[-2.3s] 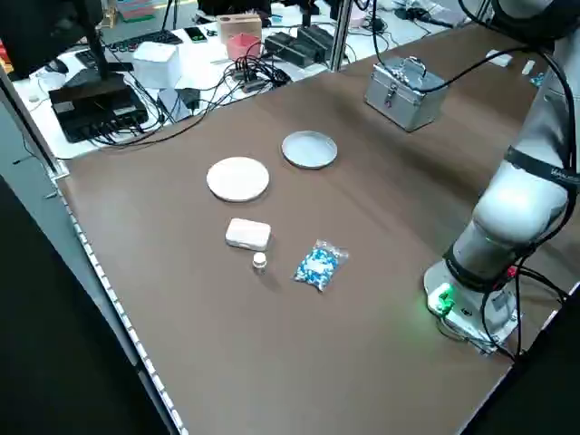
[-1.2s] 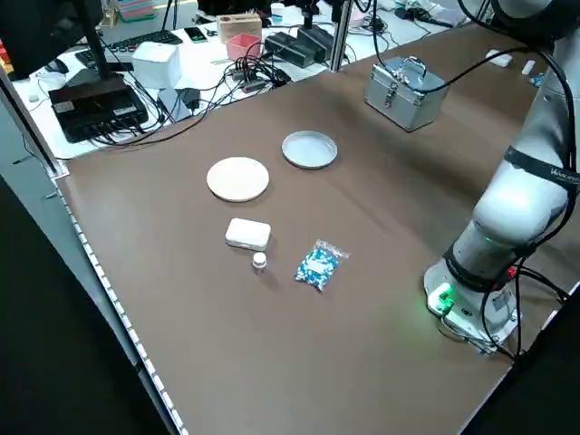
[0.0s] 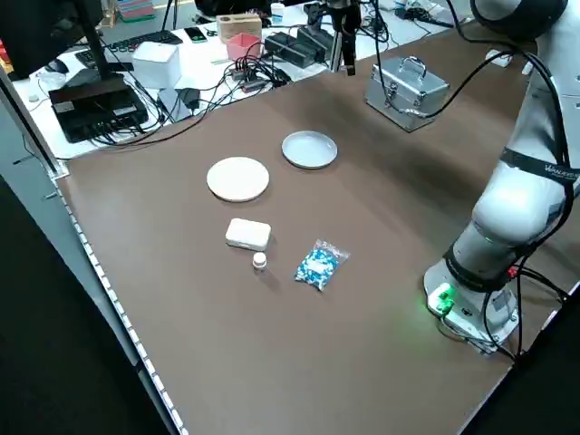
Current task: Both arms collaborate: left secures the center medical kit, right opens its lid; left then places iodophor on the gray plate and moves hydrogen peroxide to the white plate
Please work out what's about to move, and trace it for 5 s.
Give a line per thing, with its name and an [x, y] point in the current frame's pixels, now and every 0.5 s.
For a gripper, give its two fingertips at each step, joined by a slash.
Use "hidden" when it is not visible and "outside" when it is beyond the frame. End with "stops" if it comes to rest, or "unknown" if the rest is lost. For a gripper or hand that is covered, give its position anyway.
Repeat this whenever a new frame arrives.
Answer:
black robot gripper: [348, 71]/[353, 75] [356, 75]/[367, 84] [364, 80]/[382, 92] [369, 85]/[387, 98] [374, 90]/[390, 103] [377, 93]/[390, 105] [379, 95]/[390, 105] [382, 97]/[389, 106] stops

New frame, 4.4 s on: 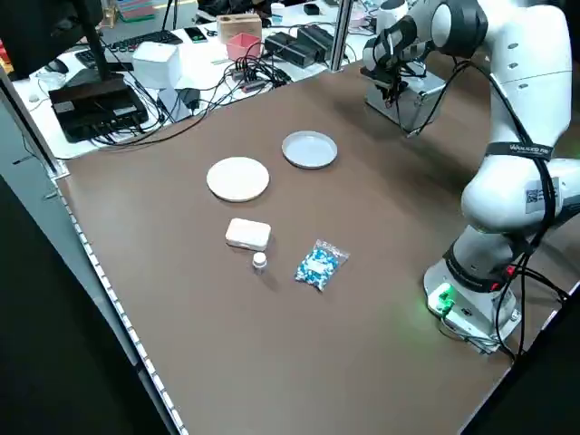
silver medical kit lid: [410, 77] [410, 77] [410, 77] [410, 76] [411, 75] [417, 68] [423, 64] [429, 60] [435, 57] stops
black robot gripper: [384, 99]/[389, 106] [384, 99]/[389, 106] [384, 99]/[389, 106] [384, 99]/[389, 106] [384, 99]/[389, 106] [384, 99]/[389, 106] [384, 99]/[389, 106] [384, 99]/[389, 106] [384, 99]/[389, 106] [383, 97]/[390, 105] [382, 85]/[397, 92]

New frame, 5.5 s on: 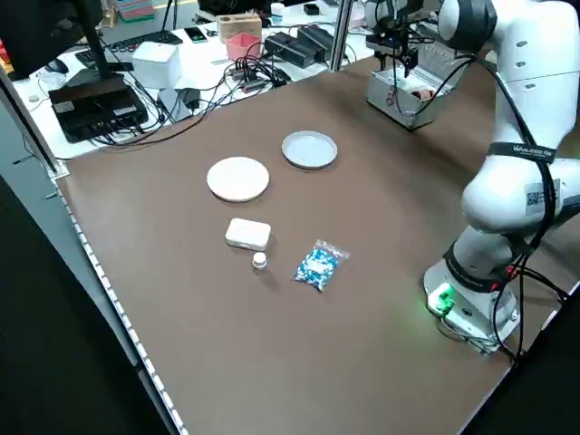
black robot gripper: [382, 71]/[406, 77] [396, 72]/[418, 80] [411, 74]/[430, 83] [421, 77]/[438, 87] [423, 81]/[439, 91] [424, 84]/[440, 92] [425, 88]/[441, 94] [425, 91]/[440, 96] [421, 93]/[435, 97] [418, 94]/[430, 99] [420, 95]/[431, 99]

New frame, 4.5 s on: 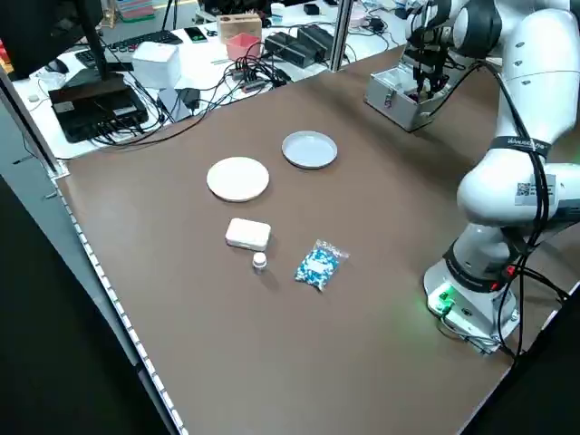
brown bottle with orange cap: [421, 96] [421, 96] [421, 96] [421, 95] [408, 80] [395, 65] [382, 55] [365, 56] [348, 56] [333, 60] [323, 71]
black robot gripper: [418, 94]/[430, 99] [420, 95]/[431, 99] [421, 95]/[431, 99] [422, 95]/[431, 99] [411, 79]/[419, 83] [400, 63]/[407, 68] [387, 51]/[394, 56] [369, 52]/[376, 57] [352, 53]/[359, 58] [336, 56]/[343, 62] [325, 66]/[332, 73]

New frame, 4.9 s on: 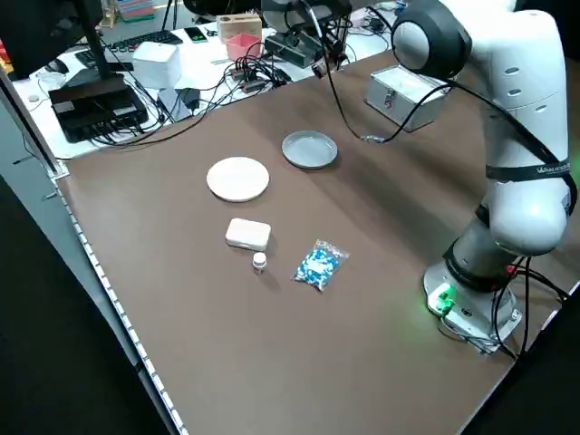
brown bottle with orange cap: [324, 66] [317, 84] [310, 102] [310, 115] [312, 128] [314, 140] stops
black robot gripper: [327, 62]/[334, 68] [318, 79]/[325, 85] [308, 96]/[317, 102] [308, 110]/[316, 116] [308, 123]/[317, 130] [309, 134]/[318, 141] [313, 109]/[323, 124] [319, 85]/[329, 106] [346, 70]/[353, 83] [372, 55]/[377, 60] [379, 60]/[388, 61]

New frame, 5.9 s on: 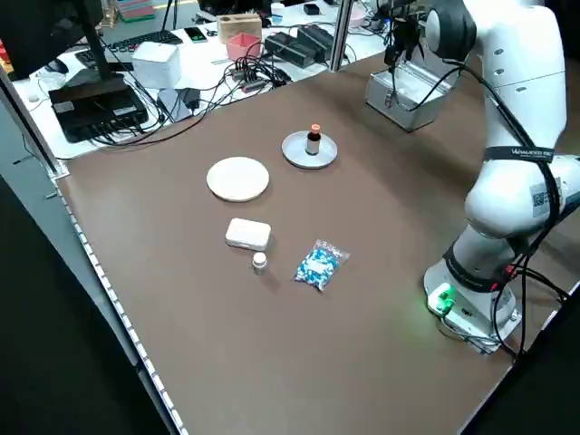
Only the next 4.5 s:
white hydrogen peroxide bottle: [398, 82] [398, 82] [398, 82] [398, 82] [398, 82] [398, 82] [398, 80] [398, 71] [399, 61] [399, 55]
black robot gripper: [390, 71]/[405, 66] [393, 79]/[406, 74] [396, 87]/[407, 81] [397, 88]/[407, 84] [398, 89]/[407, 87] [397, 88]/[405, 88] [396, 85]/[404, 87] [398, 75]/[405, 78] [399, 66]/[406, 69] [400, 60]/[407, 63]

